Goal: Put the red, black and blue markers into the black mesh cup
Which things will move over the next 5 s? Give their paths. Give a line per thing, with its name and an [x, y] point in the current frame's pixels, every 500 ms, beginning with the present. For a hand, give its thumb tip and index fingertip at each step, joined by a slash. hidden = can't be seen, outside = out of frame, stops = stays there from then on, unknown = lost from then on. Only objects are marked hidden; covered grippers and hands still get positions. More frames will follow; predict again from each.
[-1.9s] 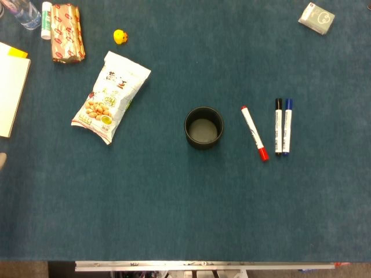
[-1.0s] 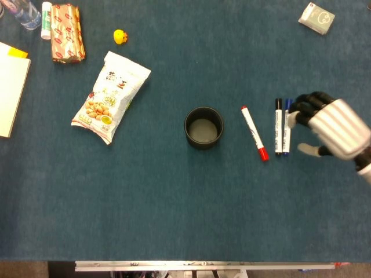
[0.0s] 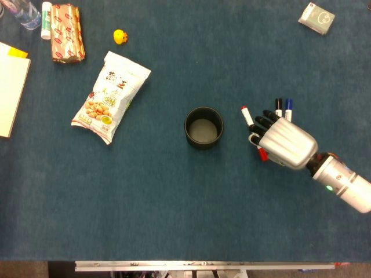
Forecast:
red marker: [255, 133] [254, 132] [251, 132] [252, 132] [261, 132] [258, 125] [241, 122] [209, 130] [201, 131] [205, 131] [207, 132]
right robot hand: [269, 156]/[255, 144] [264, 153]/[252, 145] [259, 151]/[246, 145] [257, 149]/[246, 145] [257, 148]/[247, 144] [255, 143]/[249, 135] [243, 138]/[238, 128] [215, 142]/[208, 127] [218, 137]/[203, 109] [263, 140]/[252, 124] [293, 146]/[286, 137]

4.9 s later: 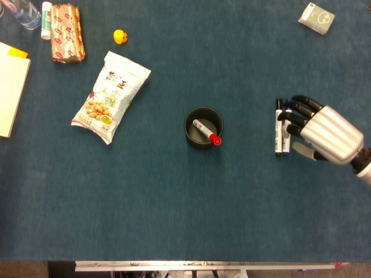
black marker: [278, 127] [278, 127] [278, 127] [278, 127] [275, 126] [272, 126] [272, 126] [271, 125] [265, 125] [265, 125] [269, 125]
right robot hand: [293, 145]/[286, 136] [293, 152]/[283, 141] [288, 148]/[277, 136] [282, 144]/[272, 132] [273, 142]/[264, 130] [274, 143]/[263, 129] [282, 147]/[271, 133] [273, 147]/[262, 134] [261, 144]/[254, 136] [261, 143]/[255, 136] [262, 142]/[257, 136]

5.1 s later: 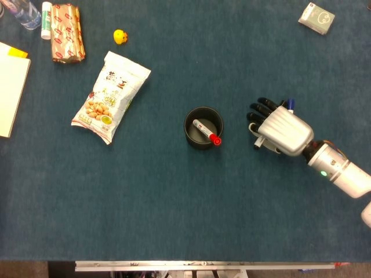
black marker: [270, 125] [256, 118] [227, 118] [206, 126] [201, 129] [200, 135] stops
right robot hand: [263, 142]/[258, 136] [250, 134]/[248, 125] [227, 127]/[225, 117] [214, 129]/[208, 110] [224, 122]/[212, 84] [267, 129]/[260, 108] [307, 143]/[304, 136] [306, 149]/[296, 138] [293, 148]/[282, 138] [290, 147]/[283, 140] [290, 147]/[284, 142]

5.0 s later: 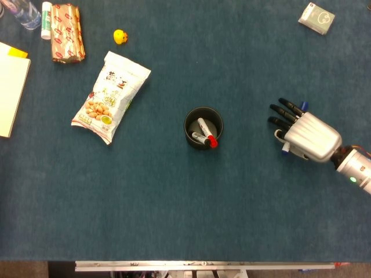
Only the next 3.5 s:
blue marker: [295, 128] [289, 120] [250, 118] [206, 123] [197, 130] stops
right robot hand: [290, 147]/[284, 142] [283, 136]/[279, 129] [247, 129]/[244, 120] [208, 130]/[205, 119] [199, 133]/[185, 98] [242, 119]/[230, 72] [366, 122]/[367, 87] outside

